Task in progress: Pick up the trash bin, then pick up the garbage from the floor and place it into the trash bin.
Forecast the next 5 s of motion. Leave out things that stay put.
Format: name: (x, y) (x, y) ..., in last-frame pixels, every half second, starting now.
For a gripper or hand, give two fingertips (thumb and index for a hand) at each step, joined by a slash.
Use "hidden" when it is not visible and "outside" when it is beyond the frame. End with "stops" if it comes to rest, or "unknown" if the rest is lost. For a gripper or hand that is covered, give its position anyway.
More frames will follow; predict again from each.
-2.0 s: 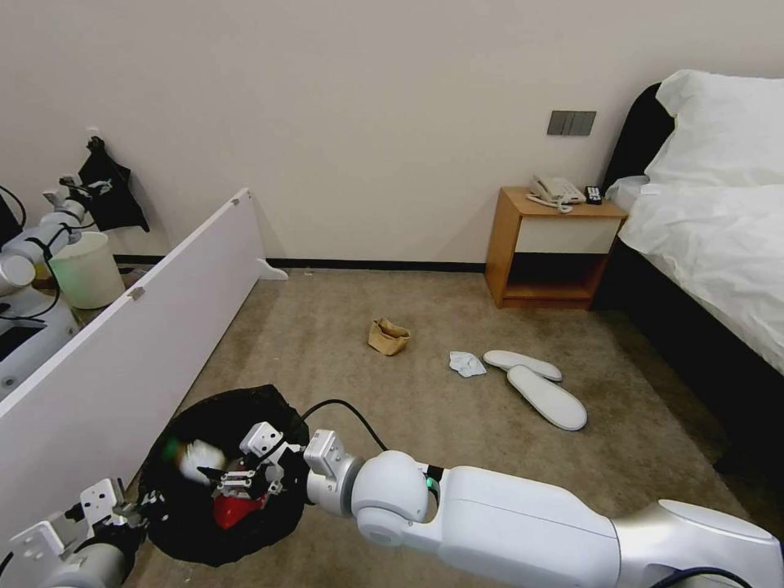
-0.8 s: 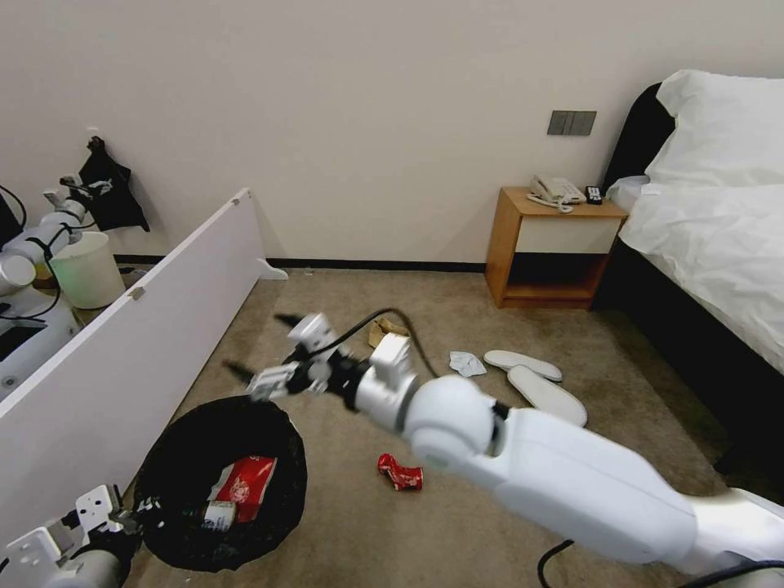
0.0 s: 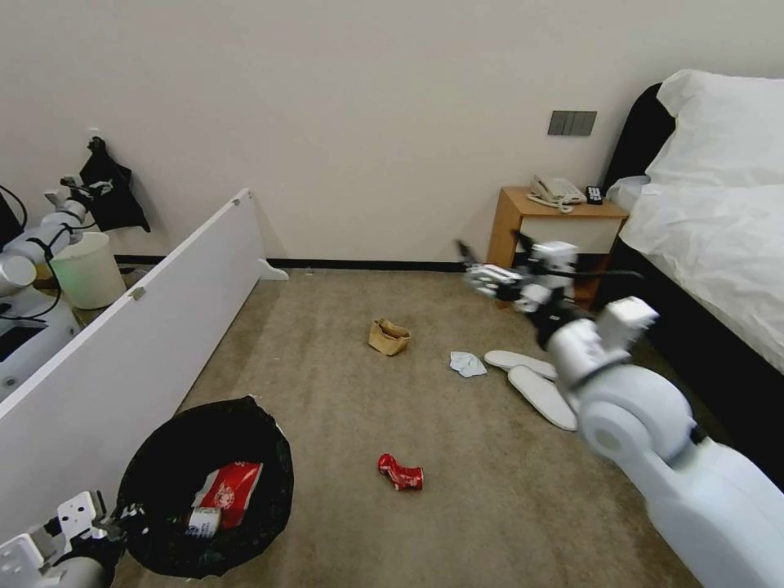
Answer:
trash bin with black liner: (205, 486) (189, 492) (207, 490) (209, 489) (207, 489) (207, 489) (207, 490) (201, 490) (198, 486) (206, 492) (208, 496)
small bottle with white label: (197, 521) (183, 527) (199, 524) (202, 523) (200, 522) (200, 522) (200, 524) (194, 524) (191, 519) (198, 526) (200, 530)
crushed red can: (401, 473) (401, 473) (401, 473) (401, 473) (401, 485) (404, 534) (404, 544) stops
robot's left gripper: (140, 501)/(142, 500) (121, 508)/(122, 507) (141, 505)/(143, 504) (143, 503)/(145, 502) (141, 503)/(143, 502) (142, 504)/(143, 503) (141, 505)/(142, 504) (141, 505)/(142, 504) (130, 503)/(132, 502) (140, 506)/(141, 505) (143, 510)/(145, 509)
robot's right gripper: (523, 236)/(466, 245) (622, 259)/(552, 264) (642, 324)/(564, 326) (632, 342)/(556, 341) (631, 344)/(557, 342) (630, 345)/(556, 343) (623, 347)/(550, 346) (604, 350)/(535, 354) (533, 389)/(480, 395) (503, 459)/(457, 476) (493, 495)/(451, 519)

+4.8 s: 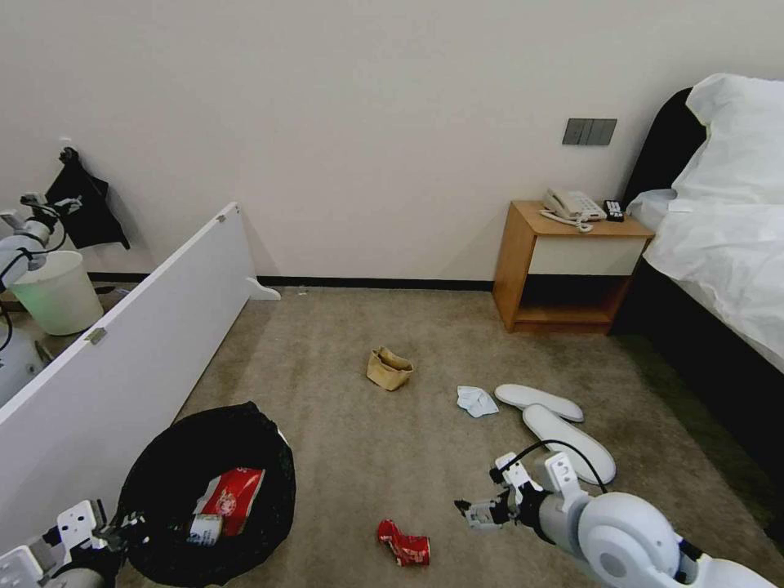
crushed red can: (404, 544) (404, 544) (404, 544) (404, 544) (404, 544) (404, 544) (404, 544) (403, 544) (404, 542) (408, 514) (400, 435)
robot's left gripper: (141, 509)/(142, 508) (145, 511)/(147, 510) (146, 511)/(147, 510) (149, 513)/(150, 512) (151, 514)/(152, 513) (152, 515)/(154, 514) (152, 515)/(154, 515) (154, 517)/(155, 516) (157, 517)/(158, 516) (160, 516)/(161, 515) (157, 508)/(159, 507)
robot's right gripper: (501, 483)/(458, 505) (465, 501)/(426, 527) (438, 493)/(402, 520) (439, 510)/(405, 537) (428, 517)/(394, 547) (427, 522)/(394, 551) (416, 522)/(384, 552) (409, 528)/(381, 554) (402, 537)/(391, 547) (404, 521)/(399, 525) (395, 431)/(389, 435)

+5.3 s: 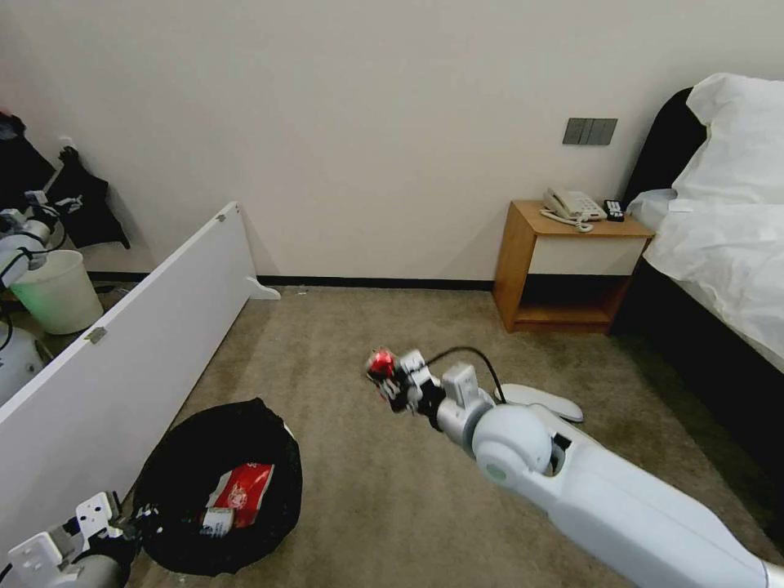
small bottle with white label: (211, 521) (212, 508) (215, 506) stops
crushed red can: (387, 376) (261, 325) (193, 404) (200, 434) (214, 444) (225, 445) (239, 434) (239, 439) (246, 462) (254, 483) (258, 497)
black cloth bag: (17, 169) (76, 198) (81, 203) stops
human hand: (2, 120)/(11, 115) (50, 153)/(58, 143) (50, 157)/(61, 148) (18, 186)/(25, 178) outside outside outside outside outside outside outside
robot's left gripper: (155, 501)/(157, 500) (156, 489)/(157, 488) (159, 487)/(160, 486) (159, 486)/(160, 485) (160, 487)/(161, 486) (161, 489)/(163, 489) stops
robot's right gripper: (377, 369)/(371, 373) (259, 321)/(251, 326) (180, 404)/(170, 411) (200, 440)/(191, 447) (216, 449)/(207, 456) (232, 443)/(207, 463) (247, 425)/(193, 470) (240, 438)/(183, 487) (251, 442)/(197, 493) (277, 437)/(234, 491) (266, 421)/(220, 474)

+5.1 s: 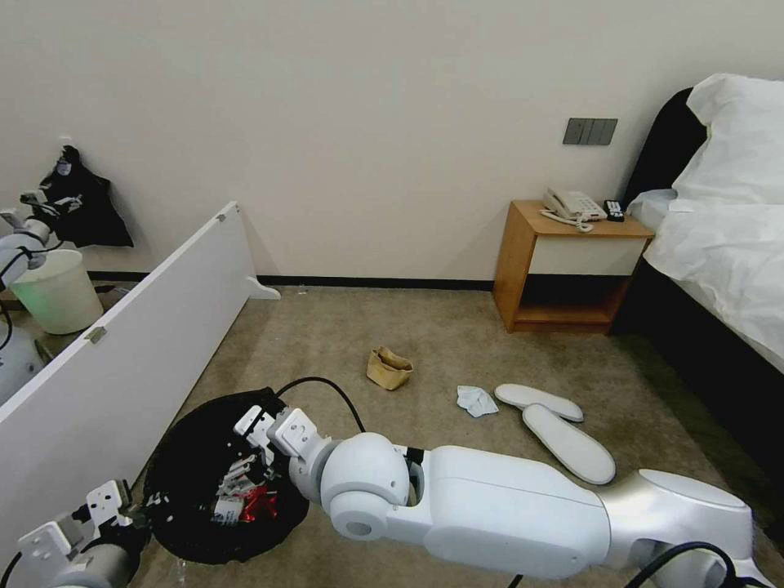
trash bin with black liner: (227, 477) (226, 478) (223, 480) (211, 484) (222, 483) (232, 484) (232, 483) (229, 483) (222, 487) (211, 490) (202, 491)
small bottle with white label: (220, 508) (219, 511) (215, 513) (204, 516) (214, 513) (223, 513) (223, 512) (221, 514) (214, 517) (205, 521) (196, 523)
crushed red can: (258, 500) (257, 503) (254, 506) (244, 509) (254, 509) (264, 508) (264, 508) (261, 509) (255, 512) (246, 515) (238, 516)
black cloth bag: (83, 203) (83, 203) (83, 204) (84, 204) (84, 203) (83, 203) (81, 205) (39, 218) hidden hidden hidden
robot's left gripper: (167, 489)/(168, 488) (166, 491)/(167, 490) (158, 493)/(159, 492) (147, 495)/(148, 495) (152, 493)/(154, 492) (168, 492)/(169, 492) (164, 490)/(166, 489) (163, 490)/(165, 490) (156, 496)/(157, 495) (146, 500)/(147, 499) (135, 503)/(136, 503)
robot's right gripper: (265, 417)/(217, 469) (262, 397)/(210, 448) (387, 293)/(333, 313) (543, 230)/(486, 232) (649, 263)/(573, 268) (655, 318)/(577, 319) (662, 331)/(583, 328) (659, 337)/(580, 333) (658, 338)/(580, 335) (655, 339)/(578, 336) (649, 342)/(573, 339)

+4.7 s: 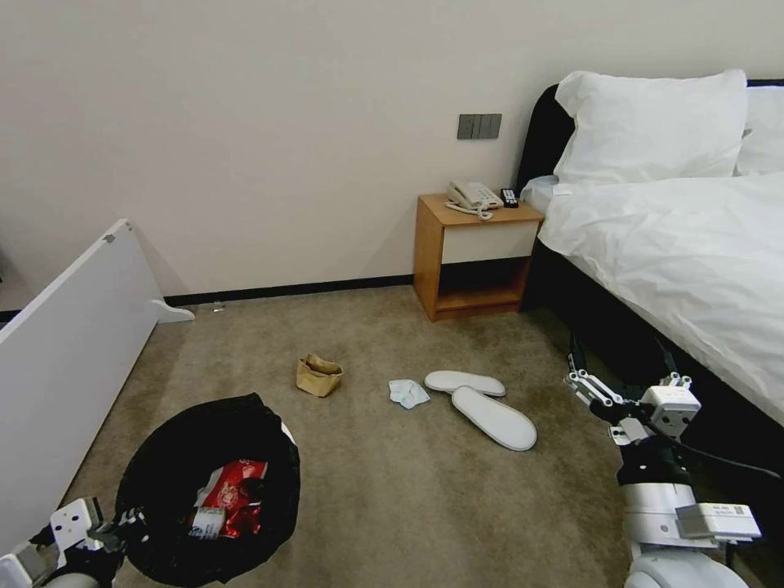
trash bin with black liner: (207, 490) (198, 491) (192, 494) (186, 495) (180, 494) stops
small bottle with white label: (201, 522) (194, 524) (187, 527) (183, 528) (177, 528) stops
crushed red can: (243, 516) (235, 517) (229, 518) (224, 519) (220, 518) stops
robot's left gripper: (141, 502)/(143, 501) (131, 505)/(133, 504) (125, 509)/(127, 508) (119, 510)/(120, 509) (112, 511)/(113, 510) stops
robot's right gripper: (651, 341)/(574, 338) (649, 342)/(573, 339) (643, 342)/(569, 339) (640, 342)/(567, 339) (640, 343)/(566, 340) (639, 344)/(565, 341) (635, 343)/(561, 342) (629, 344)/(556, 343) (623, 344)/(552, 344) (617, 343)/(546, 344) (614, 345)/(544, 347)

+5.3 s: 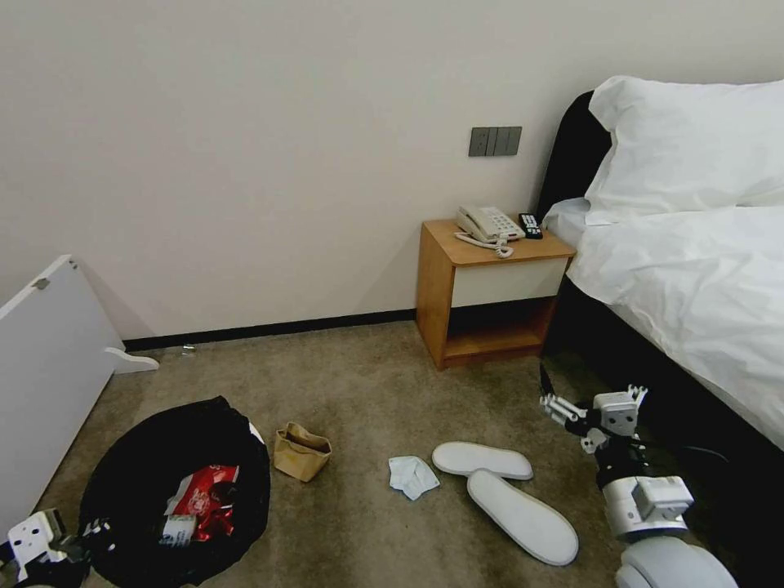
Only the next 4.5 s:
trash bin with black liner: (175, 494) (178, 495) (182, 496) (187, 498) (195, 499) stops
small bottle with white label: (173, 529) (175, 530) (180, 532) (184, 533) (193, 533) stops
crushed red can: (217, 518) (219, 519) (222, 521) (226, 523) (233, 523) stops
robot's left gripper: (106, 514)/(108, 513) (109, 514)/(111, 512) (113, 515)/(115, 514) (122, 516)/(123, 515) (132, 517)/(134, 516) stops
robot's right gripper: (609, 366)/(542, 375) (570, 428)/(517, 450) (553, 476)/(508, 503) (557, 477)/(516, 504) (552, 480)/(513, 507) (545, 481)/(507, 508) (533, 483)/(497, 511) (530, 487)/(495, 515) (523, 491)/(490, 520) (522, 495)/(489, 524)

